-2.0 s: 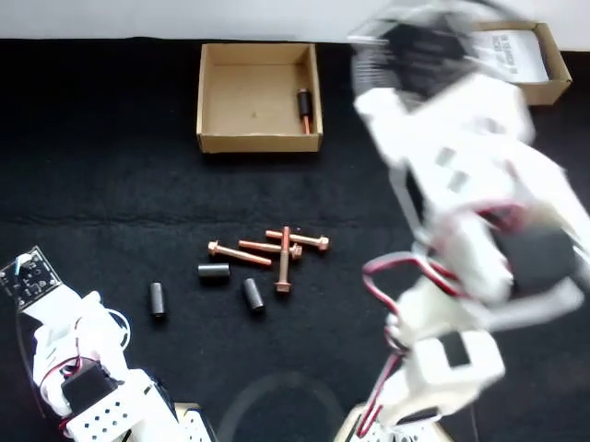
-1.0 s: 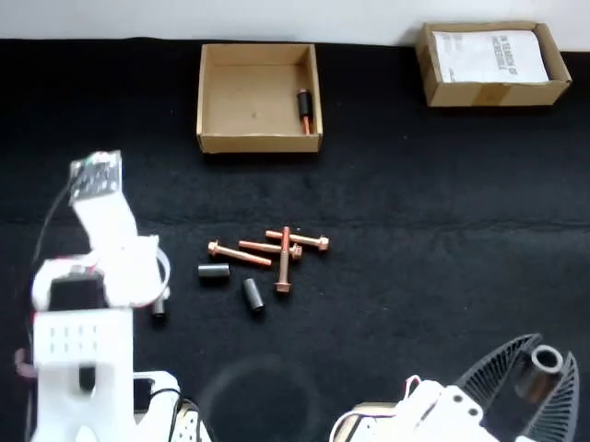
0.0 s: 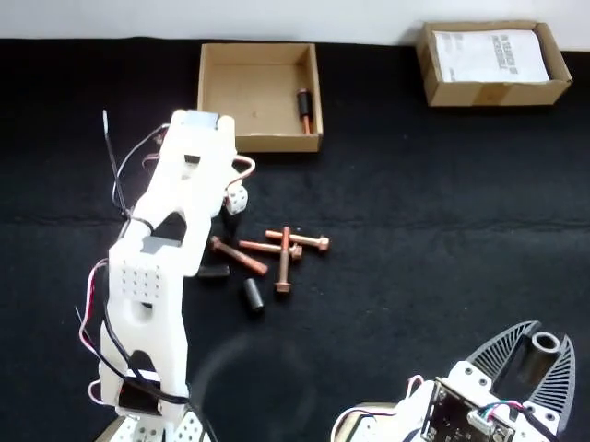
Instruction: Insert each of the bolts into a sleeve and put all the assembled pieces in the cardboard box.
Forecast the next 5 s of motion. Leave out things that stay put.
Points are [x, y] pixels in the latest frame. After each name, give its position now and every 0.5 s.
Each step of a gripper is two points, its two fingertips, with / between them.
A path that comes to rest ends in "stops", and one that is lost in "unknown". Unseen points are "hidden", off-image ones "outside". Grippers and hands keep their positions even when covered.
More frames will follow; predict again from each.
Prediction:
copper bolt: [239, 255] [244, 256] [247, 252] [242, 252] [242, 252] [241, 252] [239, 252] [238, 252] [241, 248] stops
copper bolt: [284, 261] [284, 261] [282, 261] [273, 262] [266, 265] stops
copper bolt: [271, 249] [271, 247] [275, 244] [276, 243] [277, 244] [277, 244] [277, 244] [277, 244] [278, 241] stops
black sleeve: [538, 358] [546, 348] [550, 341] [550, 338] [557, 326] [561, 319] [563, 316] stops
left gripper: [199, 239]/[230, 238] [211, 237]/[239, 234] [233, 229]/[258, 222] [249, 222]/[276, 218] [232, 235]/[260, 231] [221, 243]/[248, 239] [218, 242]/[243, 239] [216, 241]/[239, 239] [224, 234]/[247, 229] [228, 235]/[257, 227] [229, 234]/[256, 230]
right gripper: [538, 322]/[567, 336] [546, 312]/[574, 325] [551, 305]/[579, 318] [551, 302]/[578, 315] [557, 292]/[584, 304] [561, 285]/[588, 297] [563, 283]/[588, 295] stops

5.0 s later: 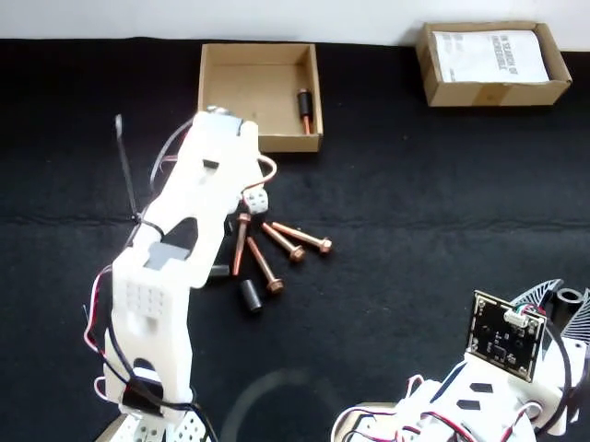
copper bolt: [240, 243] [237, 244] [235, 244] [219, 195] [194, 208] hidden [221, 256] [236, 227] [253, 196] [277, 152] [303, 154]
black sleeve: [563, 313] [563, 313] [562, 312] [519, 279] [419, 250] [378, 258] [348, 257] [327, 222] stops
left gripper: [229, 234]/[256, 230] [230, 234]/[251, 233] [232, 234]/[246, 236] [213, 183]/[228, 185] [188, 180]/[205, 182] [203, 231]/[220, 237] [220, 232]/[240, 243] [233, 206]/[255, 219] [249, 178]/[268, 187] [270, 136]/[295, 146] [297, 135]/[324, 145]
right gripper: [562, 280]/[588, 291] [562, 279]/[588, 290] [561, 279]/[587, 289] [508, 252]/[536, 256] [404, 227]/[427, 227] [363, 238]/[383, 234] [330, 239]/[350, 234] [312, 206]/[331, 199] stops

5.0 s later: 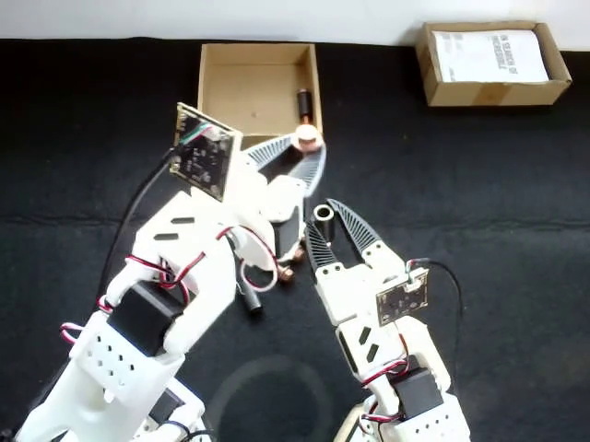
copper bolt: [303, 154] [323, 161] [332, 165] [327, 168] [332, 176] [337, 185] [342, 205] [344, 215] [368, 192] [361, 120] hidden
black sleeve: [324, 223] hidden hidden [336, 219] [336, 219] [337, 219] [341, 219] [343, 219] [367, 193] [361, 121] hidden
left gripper: [297, 135]/[324, 145] [317, 142]/[343, 151] [326, 146]/[352, 156] [320, 149]/[346, 159] [325, 155]/[350, 165] [328, 164]/[356, 179] [329, 190]/[367, 219] [289, 223]/[339, 260] [198, 235]/[215, 243] [148, 220]/[155, 220] [143, 223]/[149, 223]
right gripper: [309, 207]/[329, 199] [309, 207]/[329, 199] [313, 206]/[334, 198] [322, 203]/[343, 196] [322, 203]/[343, 196] [322, 203]/[344, 196] [326, 203]/[349, 195] [327, 202]/[352, 194] [349, 174]/[376, 166] [341, 107]/[369, 100] [317, 48]/[341, 42]

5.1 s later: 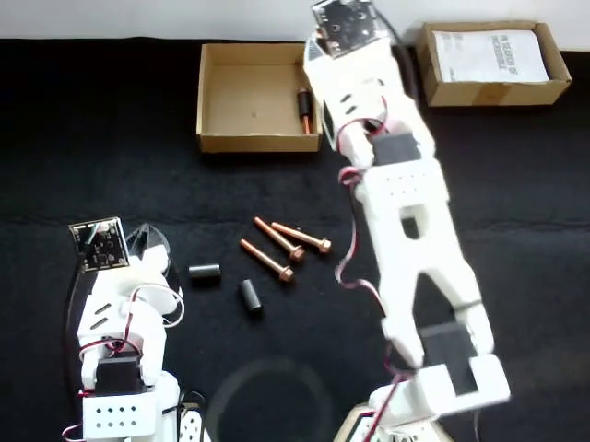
left gripper: [143, 225]/[149, 225] [143, 226]/[149, 226] [143, 226]/[149, 226] [143, 226]/[149, 226] [136, 227]/[143, 227] [124, 229]/[131, 229] stops
right gripper: [312, 37]/[336, 31] [269, 90]/[289, 83] [265, 83]/[292, 66] [262, 38]/[303, 19] [259, 79]/[294, 65] [256, 179]/[284, 167] [248, 250]/[274, 236] [243, 282]/[268, 269] [242, 290]/[267, 278] [242, 296]/[266, 285] [242, 297]/[264, 287]

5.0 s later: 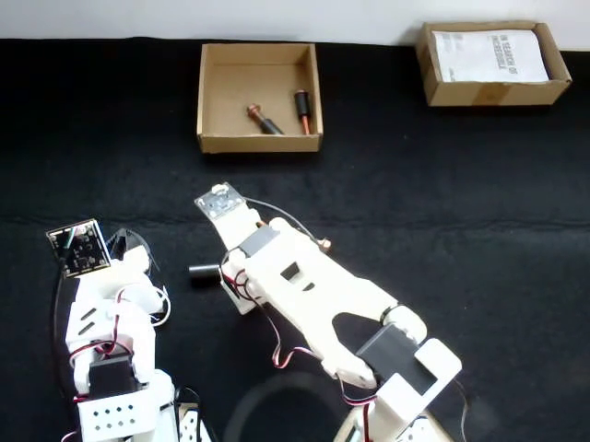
left gripper: [121, 229]/[127, 229] [121, 229]/[127, 229] [121, 229]/[127, 229] [119, 233]/[126, 233] [128, 241]/[135, 241] [143, 258]/[151, 258] [148, 263]/[156, 263] [168, 238]/[179, 240] [227, 230]/[237, 243] [257, 244]/[261, 266] [269, 250]/[270, 273]
right gripper: [242, 297]/[264, 287] [242, 298]/[261, 291] [242, 294]/[257, 286] [278, 202]/[295, 196] [367, 135]/[389, 130] [516, 179]/[531, 183] [588, 271]/[588, 288] [588, 290]/[588, 308] stops

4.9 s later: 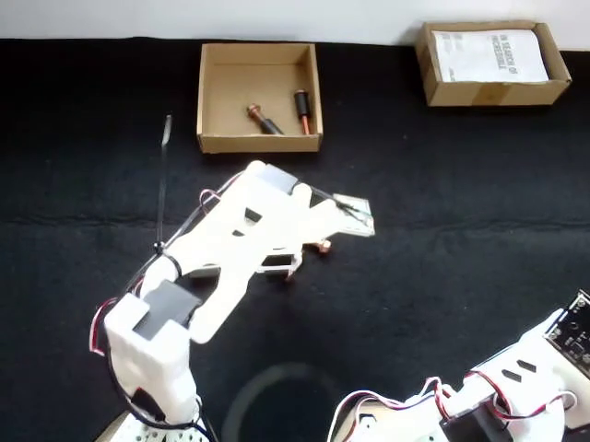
copper bolt: [267, 261] [273, 259] [279, 257] [284, 256] hidden hidden [306, 184] [304, 181] [305, 155] [320, 177] [330, 187]
black sleeve: hidden hidden hidden [549, 278] [462, 242] [389, 234] [340, 239] [321, 232] [321, 232] [321, 232] hidden
left gripper: [267, 250]/[267, 274] [277, 249]/[278, 269] [286, 247]/[289, 264] [297, 239]/[303, 252] [305, 202]/[318, 211] [302, 177]/[317, 187] [301, 177]/[317, 186] [297, 176]/[316, 181] [299, 148]/[317, 153] [313, 169]/[331, 175] [324, 178]/[341, 184]
right gripper: [588, 288]/[588, 307] [577, 285]/[586, 301] [565, 282]/[583, 296] [537, 269]/[561, 281] [448, 231]/[473, 239] [374, 227]/[399, 233] [326, 237]/[351, 236] [306, 231]/[331, 227] stops

